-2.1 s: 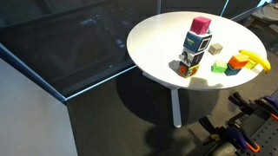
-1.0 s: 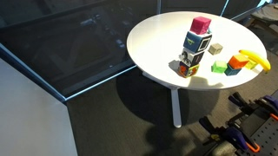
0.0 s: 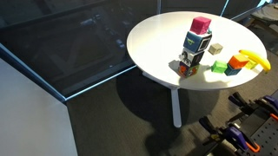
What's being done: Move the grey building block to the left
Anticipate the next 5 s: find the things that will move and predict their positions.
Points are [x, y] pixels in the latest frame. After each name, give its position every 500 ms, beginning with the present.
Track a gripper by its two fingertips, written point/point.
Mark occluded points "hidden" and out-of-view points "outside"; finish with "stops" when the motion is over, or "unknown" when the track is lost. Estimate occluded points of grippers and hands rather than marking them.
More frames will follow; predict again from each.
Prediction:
gripper: outside outside outside outside/[234, 3] [246, 3]/[227, 6] [242, 2]/[225, 3] [242, 2]/[224, 4] [241, 5]/[224, 7] [242, 12]/[225, 13] [241, 17]/[226, 19] [237, 25]/[225, 28]

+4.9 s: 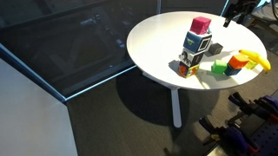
gripper: [238, 24]/[226, 27] [230, 30]/[219, 34] [225, 33]/[214, 37] [225, 37]/[214, 40] [225, 37]/[214, 40] [224, 38]/[213, 41] [223, 38]/[212, 42] [221, 41]/[210, 44] [220, 42]/[209, 46] [219, 44]/[210, 48] [217, 46]/[211, 48]

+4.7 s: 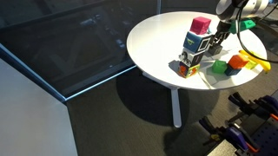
grey building block: [215, 49] [215, 49] [215, 46] [216, 43] [218, 41] [221, 44] [225, 46] [226, 47] [227, 47] [228, 48] [228, 51]
gripper: [218, 46]/[210, 48] [217, 46]/[211, 48] [217, 44]/[211, 46] [218, 39]/[211, 42] [220, 36]/[214, 39] [225, 38]/[219, 42] [226, 42]/[221, 46] [226, 43]/[223, 48] [227, 41]/[225, 46] [227, 43]/[226, 48] [227, 45]/[226, 51]

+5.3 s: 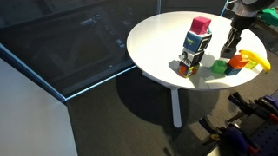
grey building block: [228, 52] [227, 55] [227, 56] [227, 57] [226, 58] [226, 58] stops
gripper: [227, 47]/[227, 52] [226, 50]/[226, 55] [226, 51]/[226, 57] [225, 52]/[225, 58] [225, 52]/[225, 58] [225, 53]/[225, 59] [224, 54]/[224, 60] [223, 52]/[223, 61] [223, 52]/[223, 61] [224, 50]/[223, 59] [227, 47]/[224, 56]

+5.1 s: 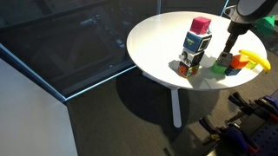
gripper: [228, 47]/[224, 56] [233, 50]/[224, 58] [232, 50]/[220, 56] [231, 47]/[217, 52] [234, 40]/[220, 45] [235, 31]/[219, 36] [233, 24]/[217, 29] [237, 20]/[220, 24] [244, 11]/[225, 15] [253, 6]/[234, 11] [263, 9]/[246, 15]

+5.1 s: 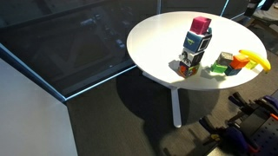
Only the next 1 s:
gripper: [265, 11]/[249, 17] [271, 14]/[257, 20] [272, 15]/[258, 21]

